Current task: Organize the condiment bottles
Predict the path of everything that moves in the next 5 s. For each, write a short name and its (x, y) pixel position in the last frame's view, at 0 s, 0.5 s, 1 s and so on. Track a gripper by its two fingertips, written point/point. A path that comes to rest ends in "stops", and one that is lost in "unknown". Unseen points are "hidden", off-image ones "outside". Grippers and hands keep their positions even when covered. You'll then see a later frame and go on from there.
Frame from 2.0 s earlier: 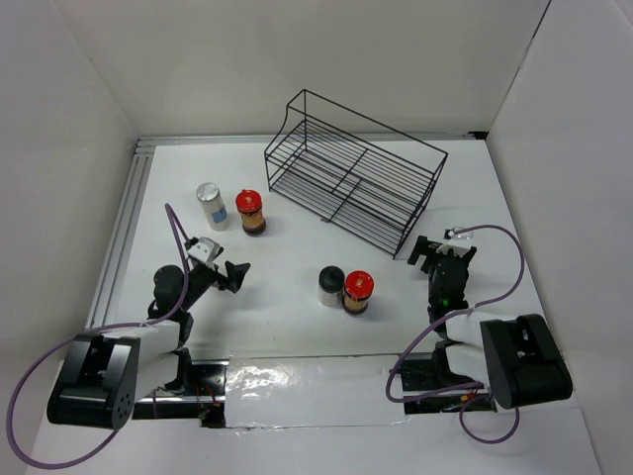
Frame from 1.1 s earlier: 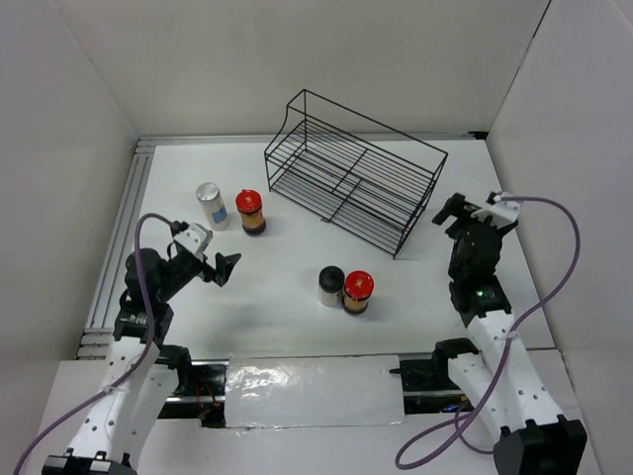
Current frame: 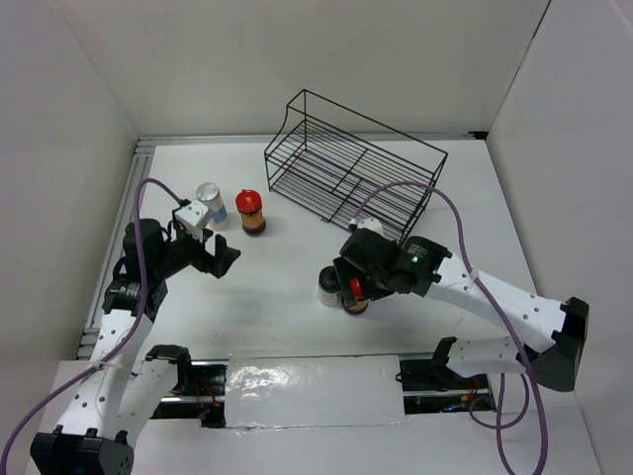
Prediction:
red-lidded sauce jar: (357, 292) (357, 292) (356, 291) (355, 291) (352, 262) (369, 182) (391, 161) (402, 174) (401, 177) (399, 179) (398, 182)
robot's right gripper: (349, 296)/(385, 284) (343, 289)/(376, 281) (343, 291)/(372, 283) (345, 293)/(371, 285) (342, 267)/(369, 256) (340, 172)/(371, 163) (390, 161)/(420, 158) (390, 172)/(418, 170) (390, 171)/(418, 170) (388, 174)/(416, 172) (386, 178)/(414, 177)

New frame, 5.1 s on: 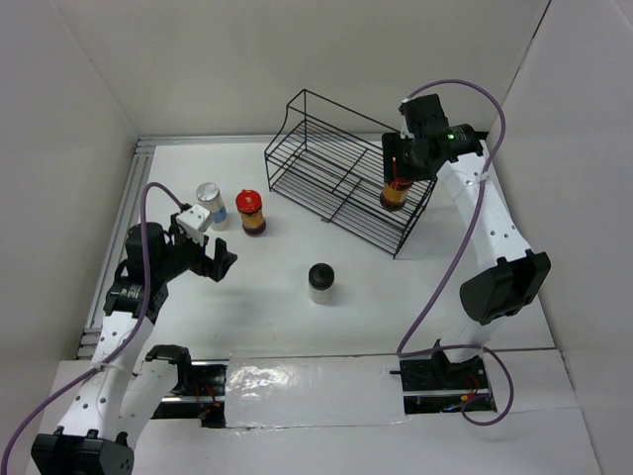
black-capped white bottle: (320, 283) (320, 283) (320, 283) (320, 283) (320, 283) (319, 282) (312, 260) (299, 159) (328, 154) stops
robot's left gripper: (208, 237)/(237, 255) (208, 238)/(237, 255) (209, 243)/(215, 246) (188, 250)/(212, 254) (191, 248)/(216, 254) (190, 247)/(215, 253) (190, 247)/(215, 253) (191, 247)/(216, 253) (192, 247)/(217, 254) (192, 246)/(220, 255) (207, 229)/(235, 242)
robot's right gripper: (386, 179)/(414, 177) (381, 173)/(418, 170) (407, 118)/(407, 118) (290, 216)/(318, 195) (307, 274)/(336, 257) (308, 283)/(331, 269) (296, 268)/(316, 254) (288, 157)/(313, 147) (316, 153)/(340, 146) (313, 148)/(337, 142) (309, 149)/(342, 140)

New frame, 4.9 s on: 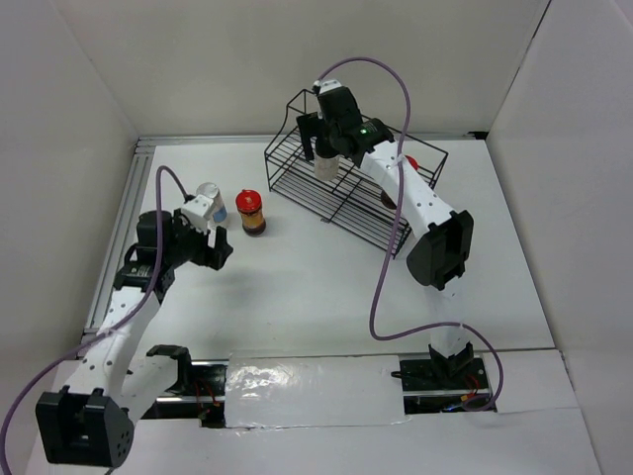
red-lidded sauce jar: (251, 212) (251, 212) (251, 212) (252, 213) (253, 214) (280, 174) (341, 163) (357, 165) (361, 170) stops
robot's left gripper: (205, 235)/(232, 247) (224, 209)/(251, 224) (231, 188)/(258, 203) (238, 198)/(263, 213) (242, 203)/(263, 215) (267, 155)/(286, 174) (333, 150)/(348, 173) (348, 149)/(364, 171) (355, 158)/(370, 179) (357, 157)/(372, 179) (362, 143)/(380, 170)
robot's right gripper: (309, 149)/(342, 141) (314, 131)/(352, 120) (340, 124)/(383, 116) (342, 132)/(385, 123) (344, 142)/(386, 133) (393, 142)/(436, 141) (428, 156)/(469, 163) (431, 161)/(472, 168) stops

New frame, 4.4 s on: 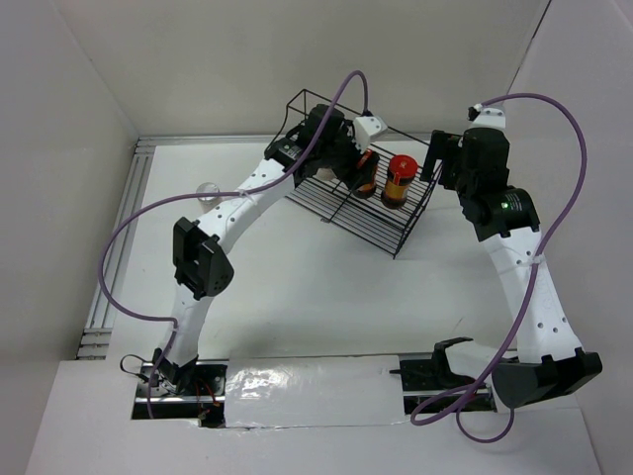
white shaker with blue label: (213, 206) (213, 206) (213, 206) (213, 206) (213, 206) (213, 206) (216, 176) (268, 135) (288, 132) (294, 138) (295, 137)
robot's left gripper: (357, 157)/(372, 179) (361, 145)/(380, 172) (333, 125)/(355, 158) (182, 170)/(215, 182) (180, 185)/(210, 195) (196, 191)/(222, 201) (201, 176)/(221, 184) (257, 102)/(277, 119) (277, 120)/(296, 134) (284, 118)/(302, 133) (284, 115)/(305, 131)
robot's right gripper: (431, 161)/(472, 168) (428, 162)/(469, 168) (421, 167)/(461, 171) (414, 173)/(453, 175) (414, 176)/(453, 178) (418, 179)/(457, 182) (421, 179)/(460, 182) (422, 183)/(461, 186) (427, 184)/(467, 188) stops

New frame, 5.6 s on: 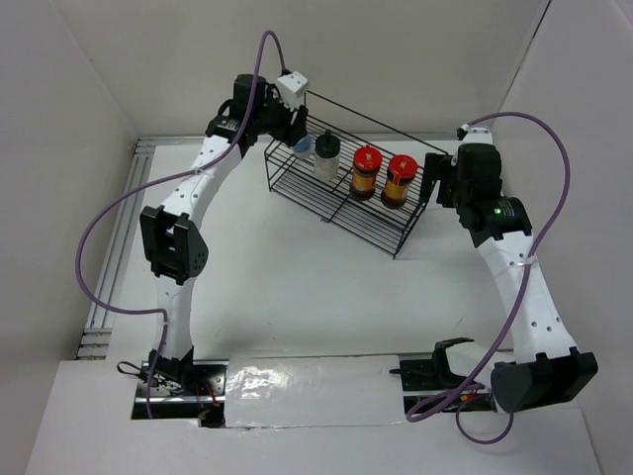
white shaker with blue label: (296, 139) (296, 141) (295, 142) (294, 144) (288, 147) (281, 151) stops
robot's left gripper: (289, 118)/(307, 132) (290, 120)/(307, 136) (289, 121)/(306, 137) (289, 117)/(310, 137) (297, 121)/(307, 130) (288, 120)/(299, 130) (287, 121)/(302, 134) (283, 112)/(306, 132) (238, 113)/(264, 135) (243, 156)/(267, 173) (256, 162)/(280, 177)
robot's right gripper: (427, 185)/(467, 188) (427, 187)/(466, 190) (427, 188)/(466, 191) (427, 188)/(466, 192) (426, 190)/(465, 193) (425, 191)/(464, 193) (424, 190)/(464, 193) (419, 191)/(458, 192) stops

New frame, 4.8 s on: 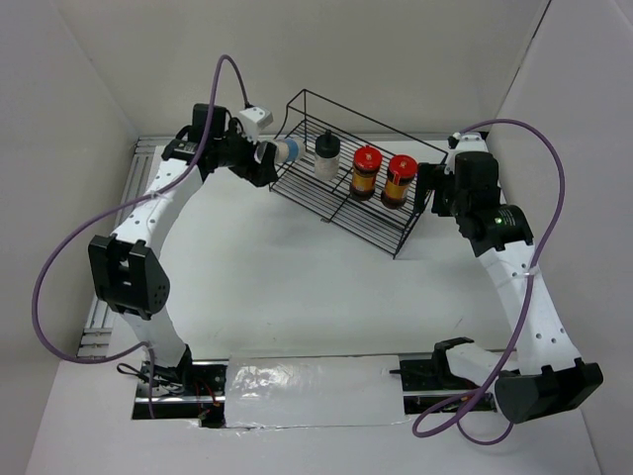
white shaker with blue label: (282, 150) (283, 151) (284, 149) (284, 139) (287, 134) (289, 138) (291, 139) (295, 138) (296, 136) stops
robot's left gripper: (254, 160)/(277, 177) (256, 152)/(279, 167) (262, 148)/(281, 159) (268, 129)/(286, 144) (275, 120)/(293, 136) (279, 120)/(296, 136) (280, 122)/(297, 137) (286, 117)/(303, 131) (287, 115)/(303, 128) (286, 119)/(304, 135) (285, 128)/(306, 144)

